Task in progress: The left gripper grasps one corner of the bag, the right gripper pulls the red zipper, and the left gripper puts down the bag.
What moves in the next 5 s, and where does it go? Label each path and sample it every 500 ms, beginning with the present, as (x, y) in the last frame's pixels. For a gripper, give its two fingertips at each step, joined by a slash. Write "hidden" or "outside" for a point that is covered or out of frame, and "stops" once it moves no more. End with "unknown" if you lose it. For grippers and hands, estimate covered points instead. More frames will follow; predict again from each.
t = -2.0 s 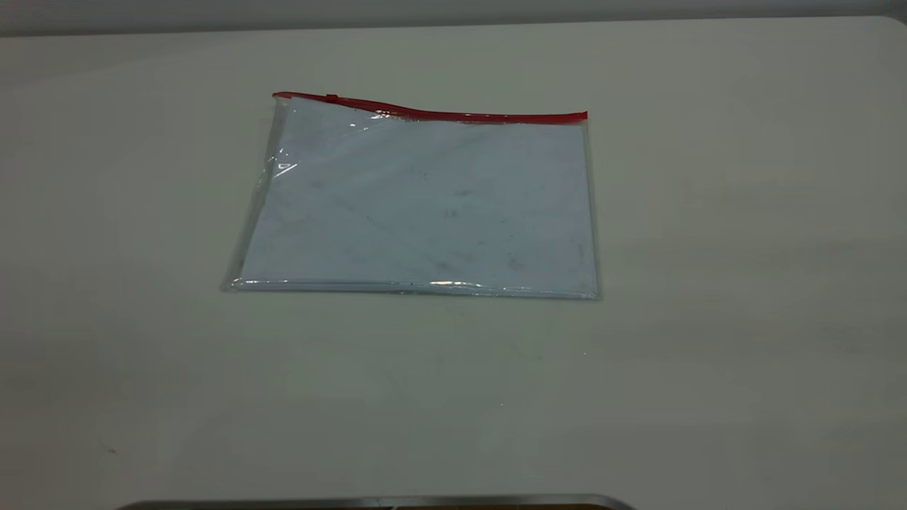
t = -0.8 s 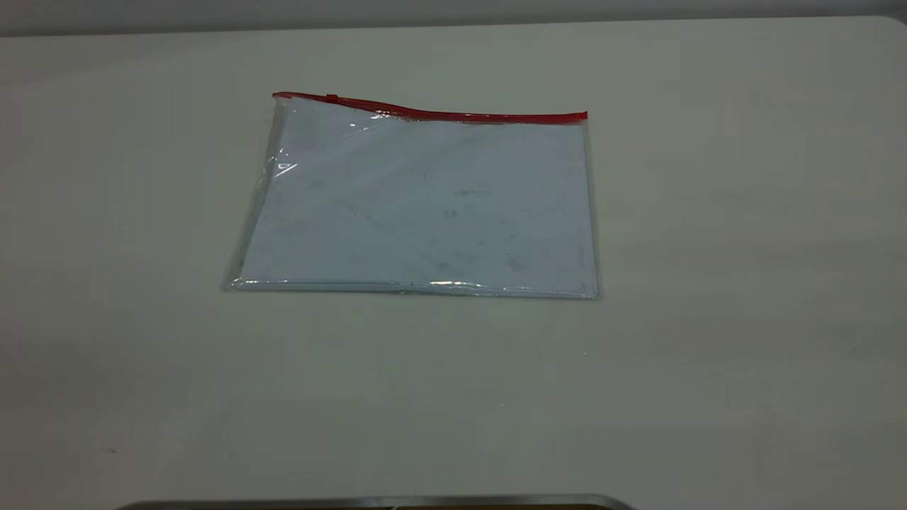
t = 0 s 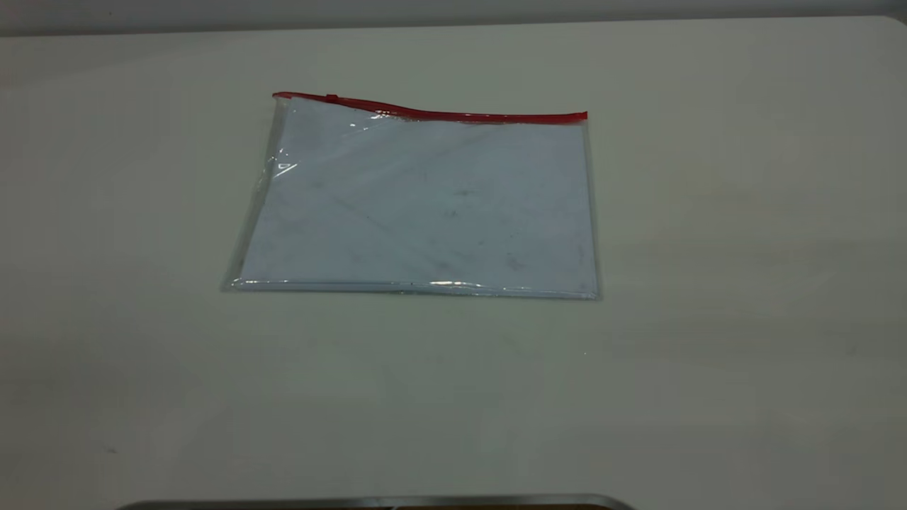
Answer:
clear document bag with red zipper: (422, 201) (422, 201) (422, 201) (422, 201) (422, 201) (422, 201) (424, 200) (428, 198) (434, 170) (477, 214) (509, 266)
robot's left gripper: outside outside outside outside (158, 43)/(209, 36) (233, 89)/(274, 82) (282, 128)/(317, 118) (326, 124)/(337, 121) (357, 30)/(358, 32) (442, 97)/(441, 100) (485, 131)/(483, 134)
robot's right gripper: outside outside outside outside outside outside outside outside (850, 39)/outside (630, 52)/(670, 35) (553, 79)/(583, 63)

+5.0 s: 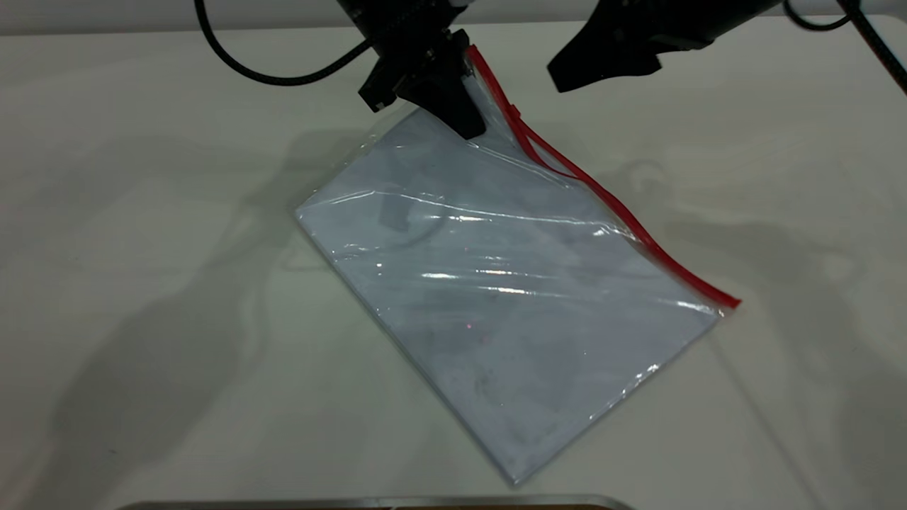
clear document bag with red zipper: (507, 265) (533, 275) (539, 275) (540, 275) (539, 272) (530, 259) (520, 244) (511, 227) (504, 210) (489, 204) (488, 231)
robot's left gripper: (483, 130)/(481, 133) (514, 122)/(512, 126) (524, 115)/(522, 119) (524, 115)/(523, 118) (525, 113)/(524, 116) (515, 97)/(514, 100) (502, 86)/(501, 90) (481, 51)/(480, 55) (472, 45)/(471, 49) (469, 46)/(467, 50) (446, 48)/(444, 70)
robot's right gripper: (557, 80)/(588, 63) (530, 99)/(560, 88) (532, 98)/(552, 93) (540, 94)/(542, 94) (548, 104)/(550, 103) (567, 126)/(569, 125) (591, 150)/(593, 149) (627, 184)/(630, 182) (690, 260)/(693, 258) (717, 284)/(727, 279) (693, 279)/(734, 260)

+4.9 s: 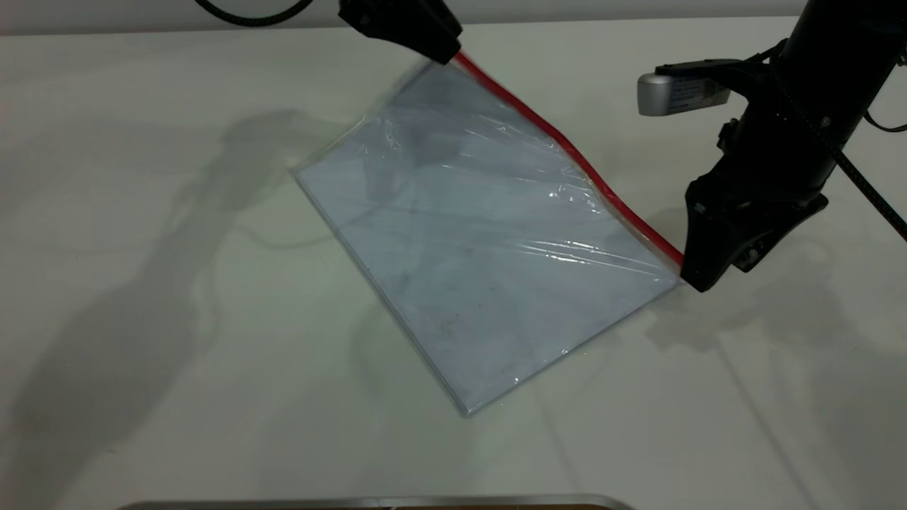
robot's left gripper: (458, 41)/(456, 58) outside/(384, 18) outside outside outside outside outside outside outside outside outside
robot's right gripper: (696, 283)/(735, 264) (658, 158)/(699, 139) outside outside outside outside outside outside stops

